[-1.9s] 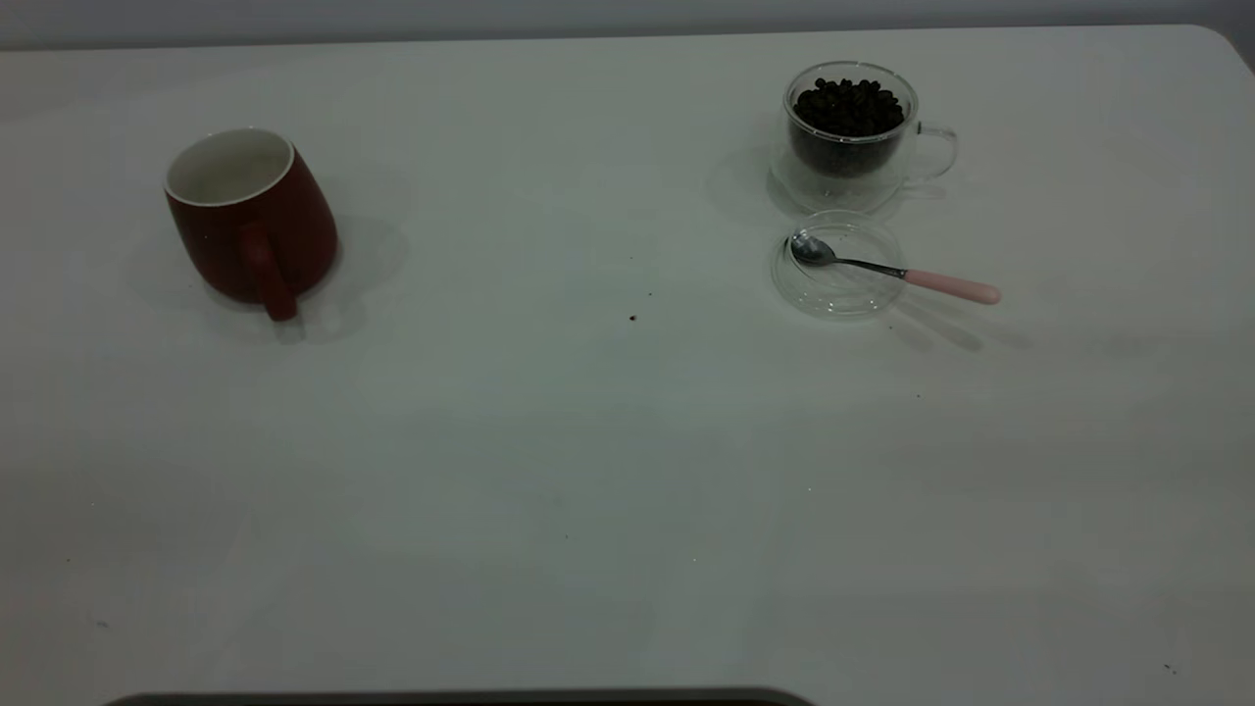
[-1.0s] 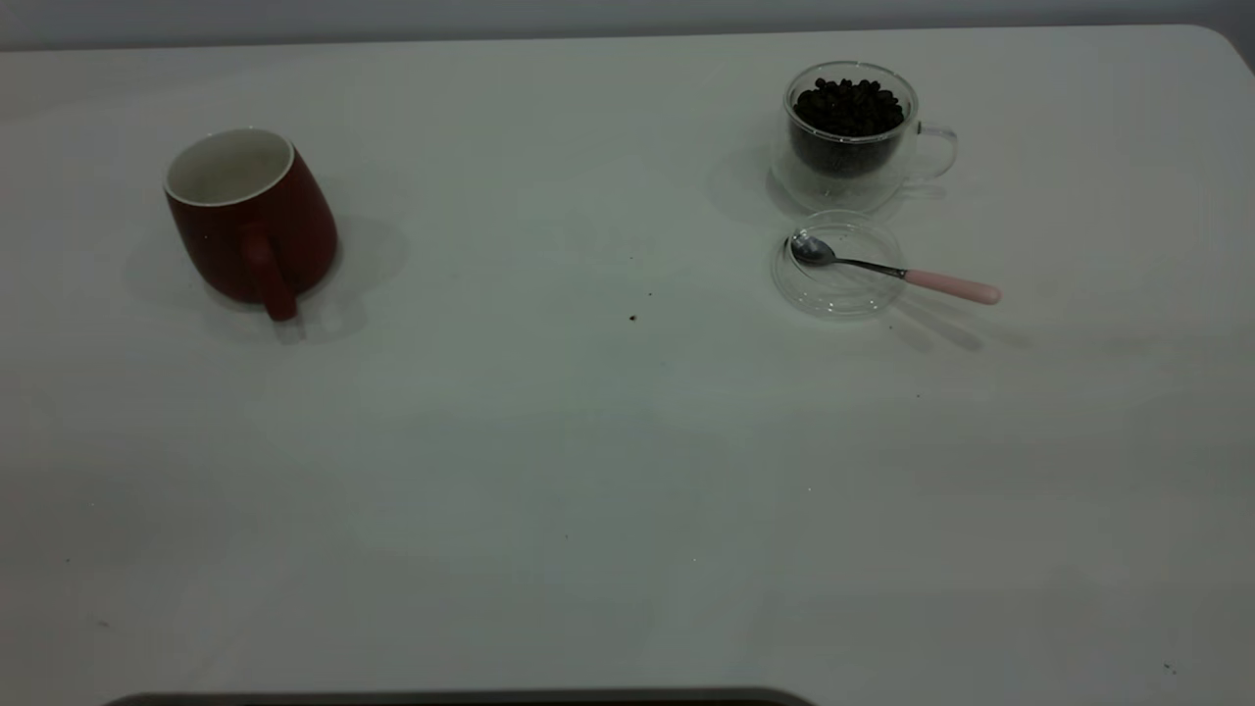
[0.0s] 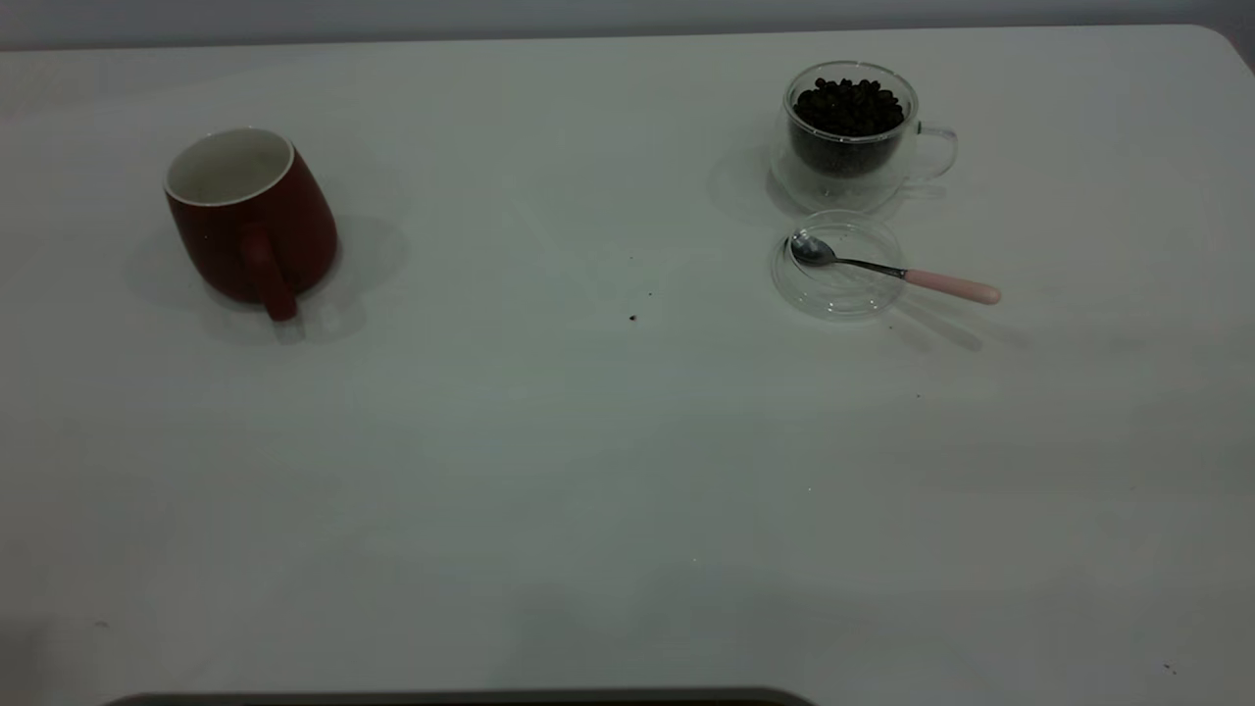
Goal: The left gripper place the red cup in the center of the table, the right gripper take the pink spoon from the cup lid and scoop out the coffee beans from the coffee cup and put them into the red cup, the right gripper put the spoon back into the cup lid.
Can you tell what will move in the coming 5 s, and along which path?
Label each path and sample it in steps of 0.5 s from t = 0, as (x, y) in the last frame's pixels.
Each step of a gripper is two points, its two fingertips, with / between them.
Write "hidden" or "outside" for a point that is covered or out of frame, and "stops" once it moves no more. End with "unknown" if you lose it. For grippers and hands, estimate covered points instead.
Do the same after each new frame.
red cup: (253, 220) (253, 220) (253, 220) (253, 220) (326, 223) (477, 223) (559, 220) stops
robot's left gripper: outside outside (30, 37)/(24, 109) (138, 161)/(120, 227) (228, 178)/(216, 245) (402, 171)/(402, 242) (467, 157)/(468, 230) outside outside outside outside

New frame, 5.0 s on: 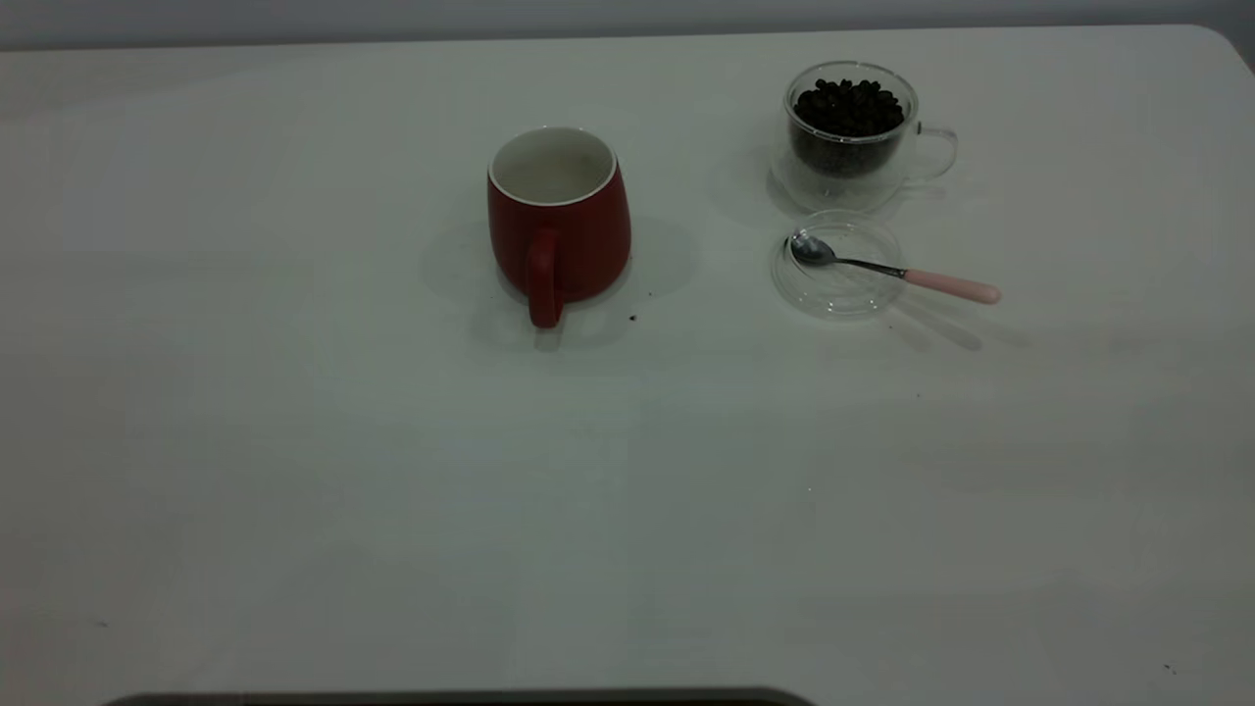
robot's right gripper: outside outside outside outside outside outside outside outside outside outside (1114, 76)/(1195, 172)

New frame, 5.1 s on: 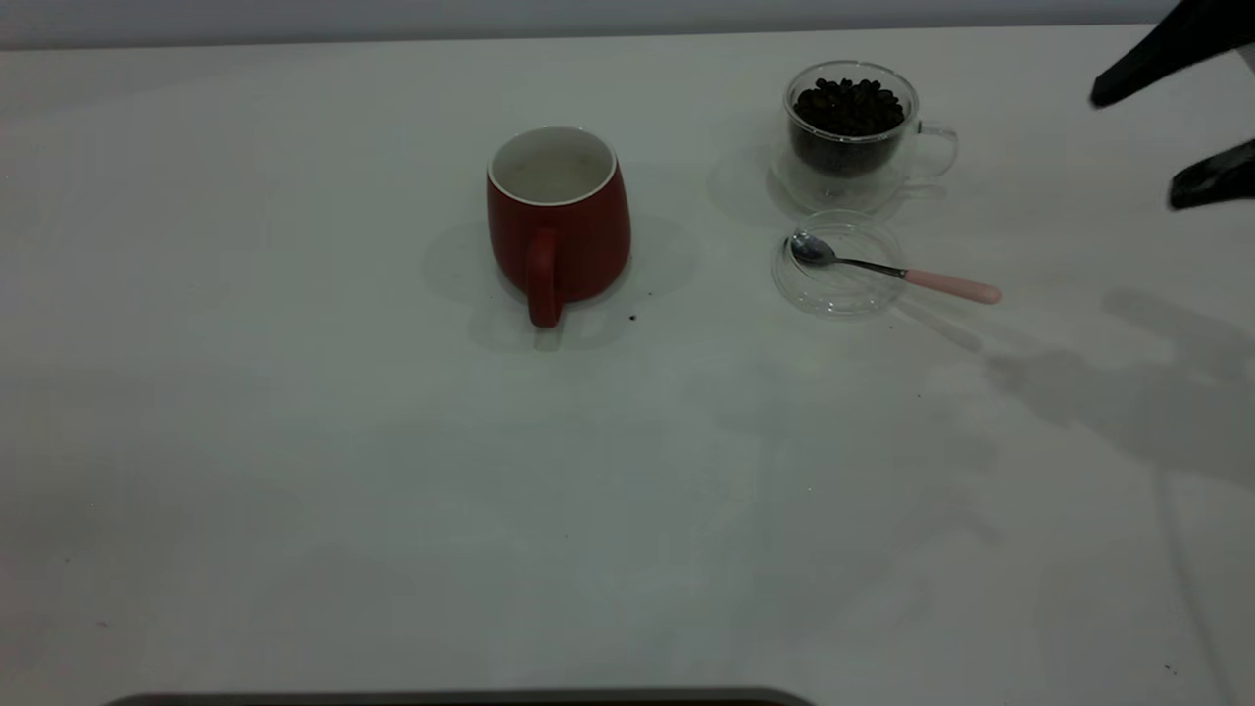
pink-handled spoon: (894, 271) (894, 271) (894, 271) (894, 271) (892, 267) (889, 260) (886, 252) (889, 246) (897, 240) (909, 168) (981, 49)
robot's right gripper: (1091, 104)/(1164, 201) (1035, 202)/(1087, 298) (999, 257)/(1047, 346) (955, 256)/(990, 340) (931, 227)/(961, 303) (931, 230)/(956, 292) (943, 230)/(962, 274) (948, 224)/(959, 251) (972, 221)/(977, 235) (993, 135)/(998, 148) (1059, 21)/(1067, 32)

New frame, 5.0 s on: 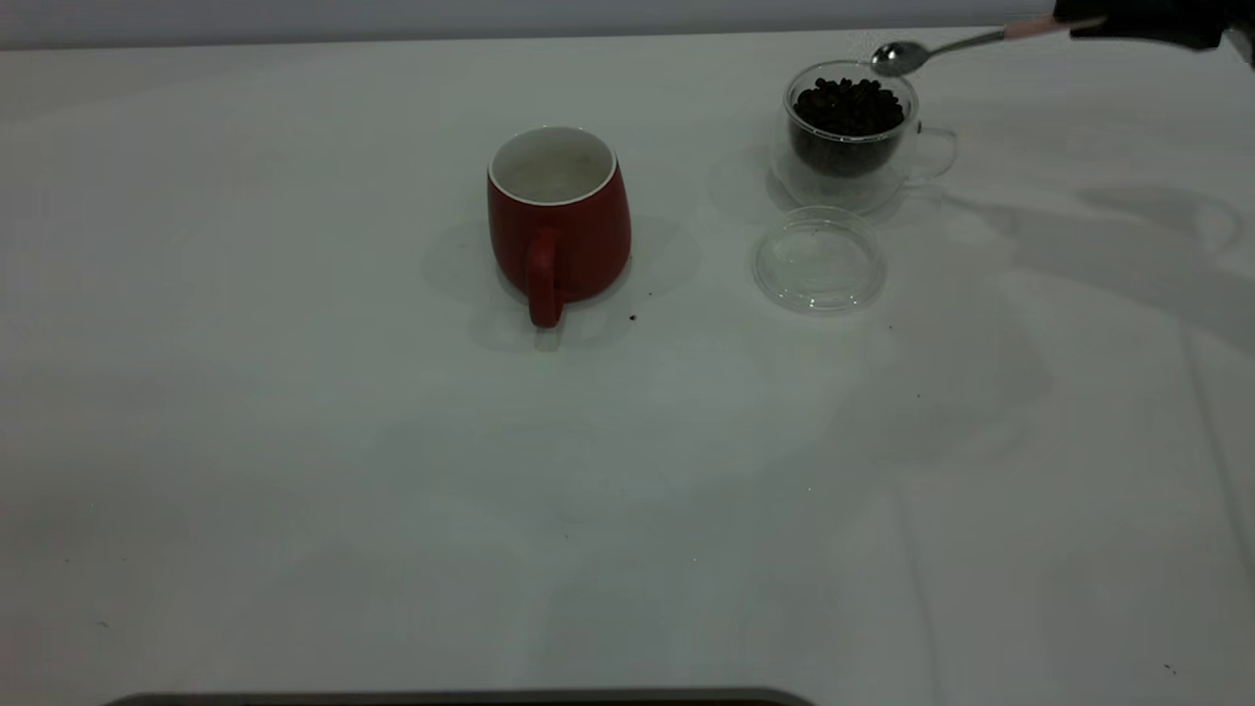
pink-handled spoon: (986, 39) (962, 60) (943, 79) (930, 96) (934, 94) (938, 92) (942, 84) (943, 72) (943, 71) (889, 78) (785, 95)
spoonful of coffee beans: (843, 106) (843, 106) (843, 106) (843, 105) (842, 100) (840, 94) (839, 81) (839, 62) (839, 61) (786, 71) (683, 91)
robot's right gripper: (1061, 14)/(1069, 25) (1016, 36)/(1025, 45) (1003, 69)/(1012, 78) (999, 70)/(1007, 81) (1014, 75)/(1020, 87) (1006, 80)/(1010, 94) (1013, 87)/(1014, 102) (1024, 67)/(1024, 83) (1024, 66)/(1024, 82) (998, 69)/(998, 85) (868, 84)/(870, 100)

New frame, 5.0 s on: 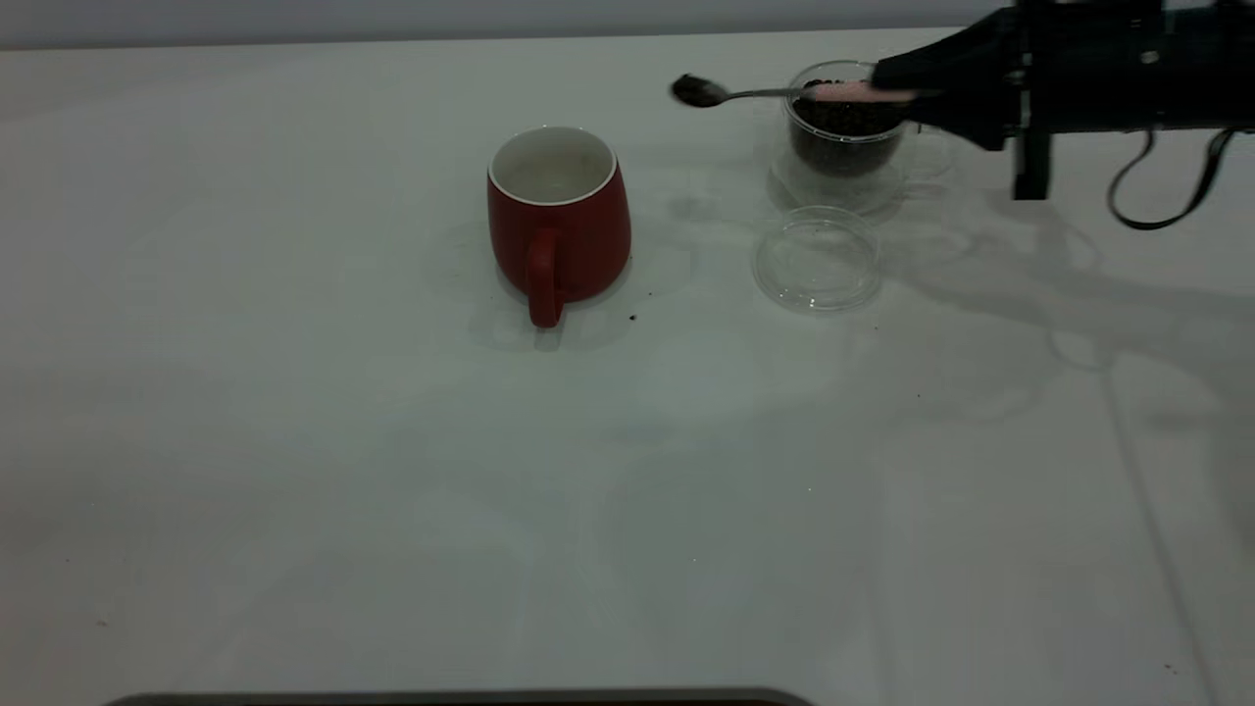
pink-handled spoon: (794, 92) (685, 126) (675, 129) (677, 129) (744, 163) (862, 223) (905, 250) (890, 253) (875, 255) stops
spoonful of coffee beans: (692, 88) (581, 126) (571, 133) hidden hidden hidden hidden hidden hidden hidden hidden
robot's right gripper: (878, 82)/(880, 97) (770, 109)/(773, 124) (763, 111)/(767, 124) (770, 130)/(775, 136) (873, 27)/(876, 41) (1004, 200)/(1008, 216) (983, 239)/(987, 254) (959, 246)/(962, 259) (946, 249)/(949, 263) (944, 238)/(953, 280) (974, 227)/(990, 293)

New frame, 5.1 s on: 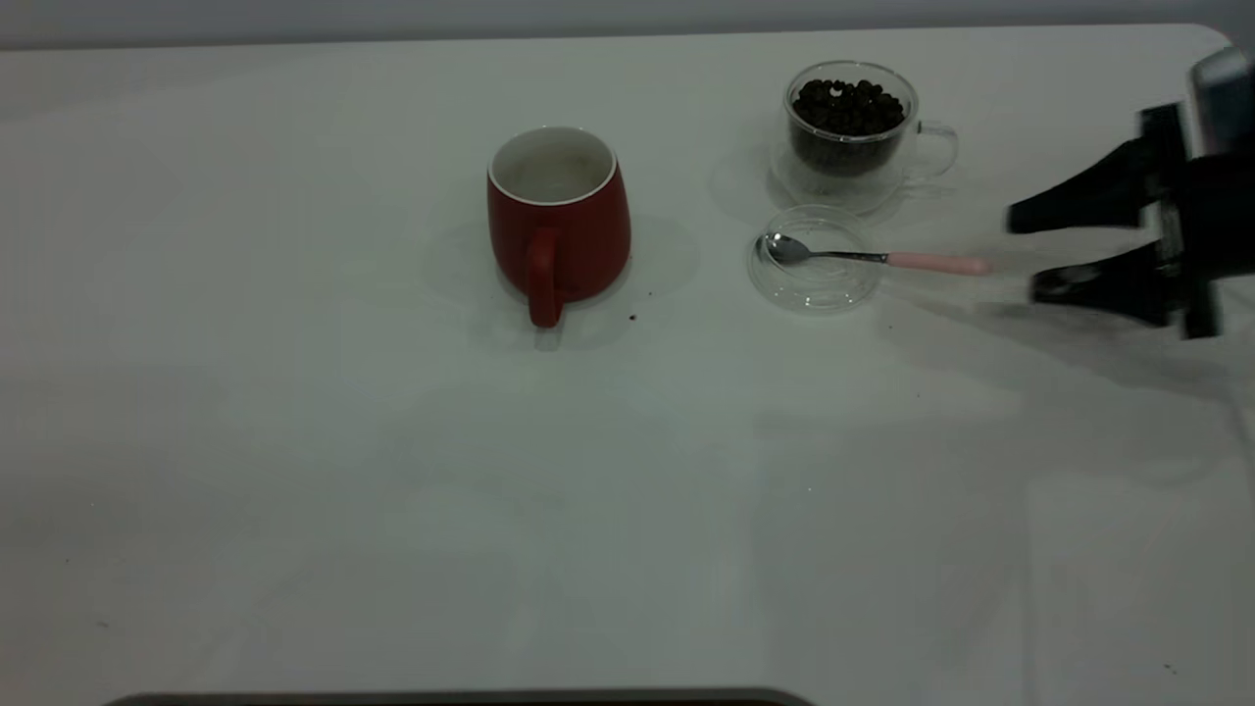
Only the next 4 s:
robot's right gripper: (1012, 219)/(1032, 287) (1247, 165)/outside outside outside outside outside outside outside outside

